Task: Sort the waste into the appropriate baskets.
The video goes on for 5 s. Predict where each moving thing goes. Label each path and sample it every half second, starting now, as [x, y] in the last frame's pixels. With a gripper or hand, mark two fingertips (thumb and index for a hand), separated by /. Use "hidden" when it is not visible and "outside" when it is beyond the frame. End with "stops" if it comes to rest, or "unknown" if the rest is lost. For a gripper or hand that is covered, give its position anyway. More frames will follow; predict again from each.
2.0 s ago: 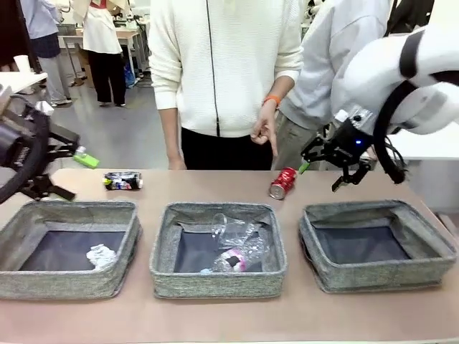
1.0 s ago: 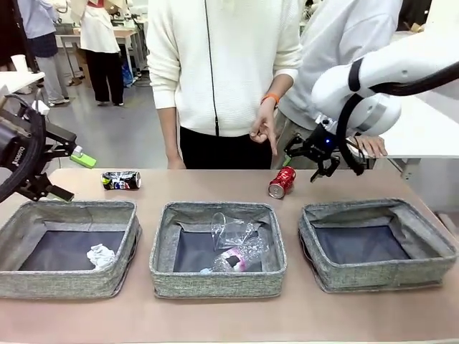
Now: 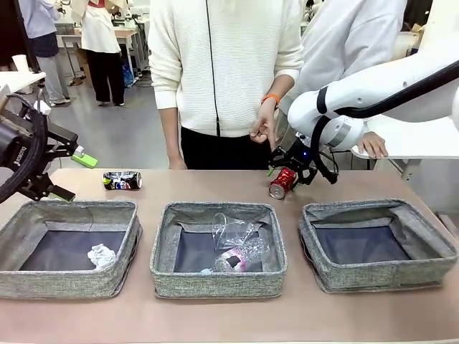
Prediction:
red soda can: [283, 183] [282, 183] [283, 184] [285, 186] [339, 183] [339, 209] [297, 164] [240, 123] [238, 87] [251, 52] [250, 57]
hand on the left: [184, 179]/[177, 188] [184, 179]/[177, 188] [184, 179]/[177, 188] [184, 179]/[177, 188] [183, 179]/[176, 188] [176, 181]/[169, 190] [172, 181]/[164, 190] [170, 181]/[163, 190] [179, 181]/[171, 190] [189, 181]/[182, 190] [191, 181]/[184, 190]
hand on the right: [251, 135]/[274, 153] [251, 135]/[274, 155] [252, 136]/[275, 156] [252, 136]/[276, 156] [249, 147]/[255, 153] [262, 180]/[268, 189] [258, 180]/[265, 189] [259, 180]/[265, 190] [264, 181]/[269, 190] [270, 181]/[275, 191] [272, 181]/[276, 191]
robot's right gripper: [292, 186]/[270, 173] [287, 189]/[271, 179] [287, 188]/[275, 182] [289, 189]/[277, 183] [342, 189]/[324, 183] [343, 214]/[323, 210] [309, 180]/[288, 179] [249, 127]/[222, 129] [258, 82]/[227, 84] [266, 60]/[235, 63] [265, 64]/[234, 68]

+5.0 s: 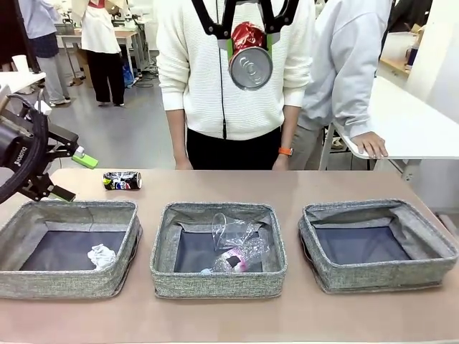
red soda can: [250, 57] [250, 57] [250, 57] [250, 57] [250, 57] [332, 90] [371, 137] [392, 186] [413, 235] [417, 245] [399, 202]
hand on the right: [272, 181]/[276, 191] [272, 181]/[276, 191] [277, 168]/[282, 179] [289, 153]/[301, 166] [301, 160]/[331, 177] [301, 158]/[331, 175] [303, 158]/[333, 174] stops
robot's right gripper: [265, 64]/[234, 68] [265, 64]/[234, 68] [265, 64]/[234, 68] [265, 64]/[234, 68] [265, 65]/[234, 68] [346, 98]/[316, 99] [424, 214]/[397, 207] [425, 222]/[398, 216] [425, 222]/[398, 216] [428, 253]/[401, 245] [406, 202]/[383, 196]

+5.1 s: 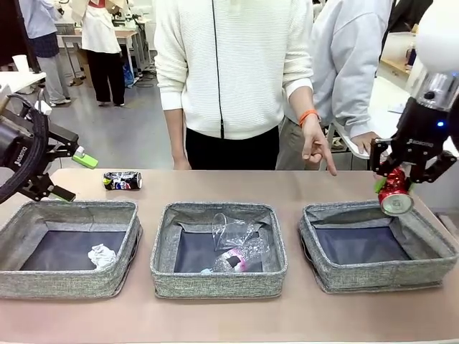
red soda can: [394, 191] [389, 202] [375, 222] [356, 245] stops
hand on the left: [189, 181]/[181, 189] [188, 181]/[181, 189] [188, 181]/[181, 189] [186, 181]/[179, 189] [181, 181]/[174, 189] [171, 181]/[164, 190] [171, 181]/[164, 190] [174, 181]/[166, 189] [181, 174]/[173, 183] [176, 150]/[165, 158] [154, 141]/[138, 158]
hand on the right: [304, 158]/[335, 175] [304, 159]/[334, 175] [304, 159]/[335, 176] [289, 157]/[313, 171] [255, 153]/[260, 161] [261, 180]/[267, 189] [259, 181]/[264, 191] [261, 181]/[266, 191] [266, 182]/[271, 192] [268, 183]/[272, 193] [271, 182]/[275, 192]
robot's right gripper: [402, 197]/[379, 191] [393, 208]/[372, 204] [400, 210]/[368, 203] [406, 207]/[364, 198] [368, 181]/[347, 162] [357, 180]/[361, 148] [355, 179]/[353, 152] stops

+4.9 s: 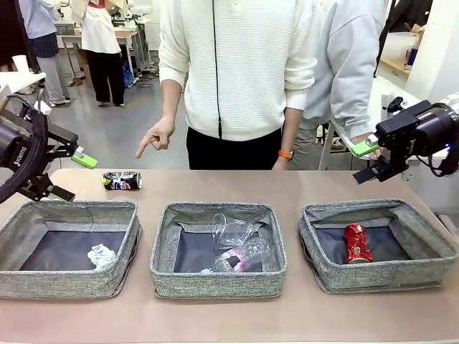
black Pepsi can: [123, 181] [123, 181] [123, 181] [123, 181] [123, 181] [123, 181] [123, 181] [123, 181] [122, 180] [110, 169] [79, 140]
hand on the left: [153, 141]/[138, 158] [154, 142]/[138, 160] [157, 142]/[141, 159] [159, 143]/[144, 160] [160, 143]/[145, 160] [162, 143]/[148, 161] [163, 143]/[149, 161] [164, 144]/[151, 162] [163, 144]/[150, 162] [168, 149]/[159, 163] [180, 161]/[182, 165]
robot's left gripper: [94, 167]/[74, 197] [94, 165]/[68, 177] [116, 146]/[99, 133] [117, 145]/[102, 133] [99, 172]/[103, 156] [119, 177]/[124, 163] [120, 187]/[127, 175] [125, 182]/[126, 180] [122, 184]/[125, 179] [120, 182]/[121, 178] [86, 147]/[84, 145]

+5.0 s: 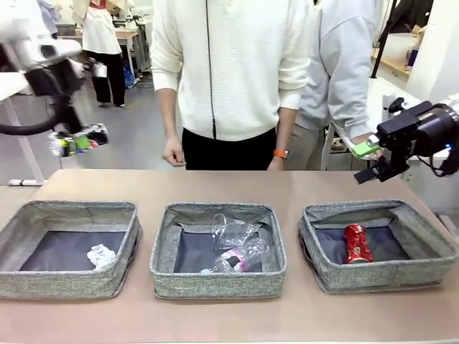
black Pepsi can: [79, 140] [55, 163] [61, 160] [97, 126] [146, 89] [195, 51] [202, 54] [209, 56] [215, 57] [216, 52] [217, 47]
hand on the left: [180, 161]/[182, 165] [172, 179]/[166, 188] [166, 181]/[159, 190] [169, 181]/[162, 190] [180, 181]/[173, 190] [187, 181]/[180, 190] stops
hand on the right: [266, 181]/[270, 191] [255, 181]/[260, 191] [253, 182]/[258, 192] [257, 181]/[262, 191] [266, 181]/[270, 191] [272, 181]/[275, 191] [272, 181]/[276, 191] [273, 181]/[276, 191] [273, 181]/[276, 191] [271, 179]/[275, 189] [270, 178]/[273, 188]
robot's left gripper: [86, 147]/[84, 145] [62, 171]/[60, 164] [70, 166]/[66, 160] [104, 137]/[94, 133] [159, 97]/[143, 99] [217, 47]/[197, 53] [234, 32]/[213, 39] [229, 48]/[209, 54] [229, 62]/[209, 67] stops

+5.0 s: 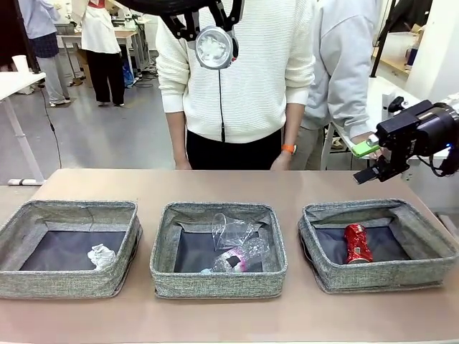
red soda can: [358, 245] [358, 245] [358, 245] [358, 245] [358, 245] [358, 245] [359, 245] [362, 246] [366, 247] stops
black Pepsi can: [217, 47] [217, 47] [217, 47] [241, 75] [302, 143] [345, 187] [350, 201] [339, 226] [337, 238] stops
hand on the left: [190, 181]/[183, 190] [190, 181]/[183, 190] [190, 181]/[182, 189] [189, 181]/[182, 189] [189, 181]/[182, 189] [189, 181]/[182, 189] [188, 181]/[181, 189] [188, 181]/[181, 189] [187, 181]/[180, 189] [183, 180]/[175, 189] [174, 180]/[166, 188]
hand on the right: [270, 178]/[273, 188] [285, 169]/[300, 180] [301, 161]/[326, 172] [310, 156]/[342, 167] [309, 156]/[341, 168] [309, 155]/[340, 168] [309, 154]/[339, 168] [308, 154]/[339, 168] [308, 153]/[338, 167] [267, 144]/[269, 150] [260, 178]/[265, 188]
robot's left gripper: [230, 59]/[210, 63] [230, 59]/[210, 63] [230, 59]/[210, 63] [238, 67]/[219, 71] [340, 161]/[321, 158] [351, 183]/[337, 177] [367, 190]/[352, 183] [377, 191]/[339, 175] [379, 187]/[339, 171] [352, 144]/[310, 136] [221, 104]/[183, 119]
robot's right gripper: [356, 180]/[354, 153] [356, 180]/[354, 153] [356, 180]/[354, 153] [367, 179]/[365, 152] outside outside outside outside outside [447, 182]/[448, 153] [367, 156]/[365, 129]

